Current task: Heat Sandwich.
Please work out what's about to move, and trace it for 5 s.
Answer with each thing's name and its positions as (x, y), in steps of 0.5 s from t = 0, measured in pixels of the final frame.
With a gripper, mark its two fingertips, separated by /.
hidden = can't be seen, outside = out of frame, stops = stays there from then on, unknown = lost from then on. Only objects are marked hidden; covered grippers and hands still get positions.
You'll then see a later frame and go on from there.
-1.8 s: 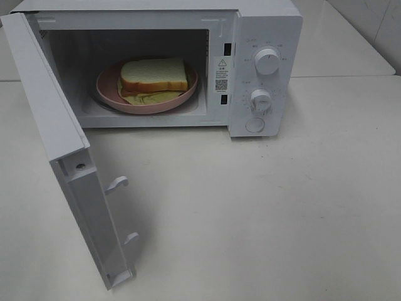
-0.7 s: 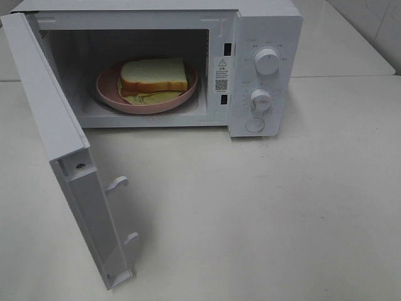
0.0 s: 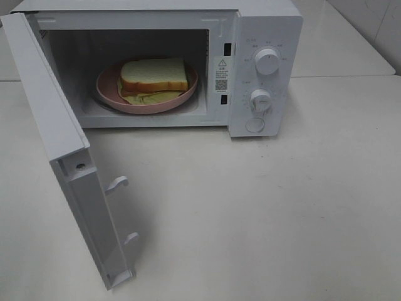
white microwave door: (63, 142) (63, 142) (63, 142) (63, 142) (63, 142) (76, 133) (99, 120) (120, 103) (130, 83) (130, 81) (130, 78)
left gripper: outside outside outside outside outside outside outside (24, 84)/(72, 86) (69, 70)/(109, 72) (110, 55)/(145, 57) (145, 52)/(179, 55)

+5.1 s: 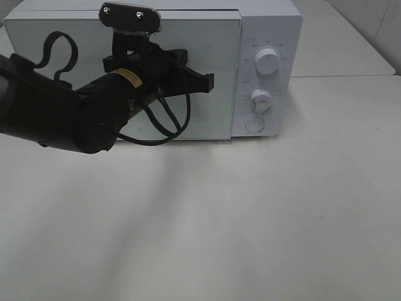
left gripper: (150, 51)/(184, 55) (155, 53)/(188, 56) (147, 54)/(180, 58) (131, 72)/(166, 77) (139, 113)/(169, 127) (130, 139)/(146, 168) (36, 123)/(56, 165) outside outside outside outside

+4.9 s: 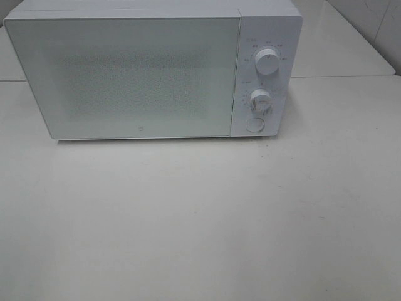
right gripper: outside outside outside outside outside outside outside outside (378, 72)/(398, 64) (351, 79)/(383, 75) (310, 95)/(352, 98)

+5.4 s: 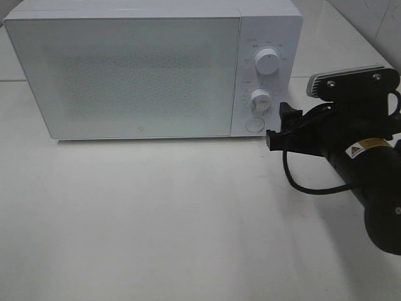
right gripper: (283, 108)/(327, 110) (254, 106)/(294, 106) (241, 104)/(279, 104) (240, 102)/(277, 102) (241, 102)/(277, 102) (239, 102)/(274, 102) (250, 100)/(269, 100) (250, 100)/(269, 100) (251, 98)/(269, 102) (254, 94)/(267, 106) (258, 92)/(263, 109)

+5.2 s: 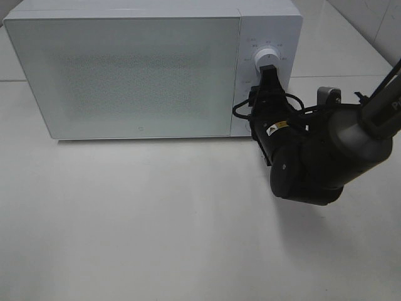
right gripper: (259, 91)/(261, 110) (261, 91)/(260, 110) (261, 91)/(260, 110) (259, 86)/(258, 118) (261, 80)/(258, 125) (258, 94)/(265, 137) (251, 120)/(269, 149) (239, 177)/(256, 158) (242, 223)/(256, 198) outside outside

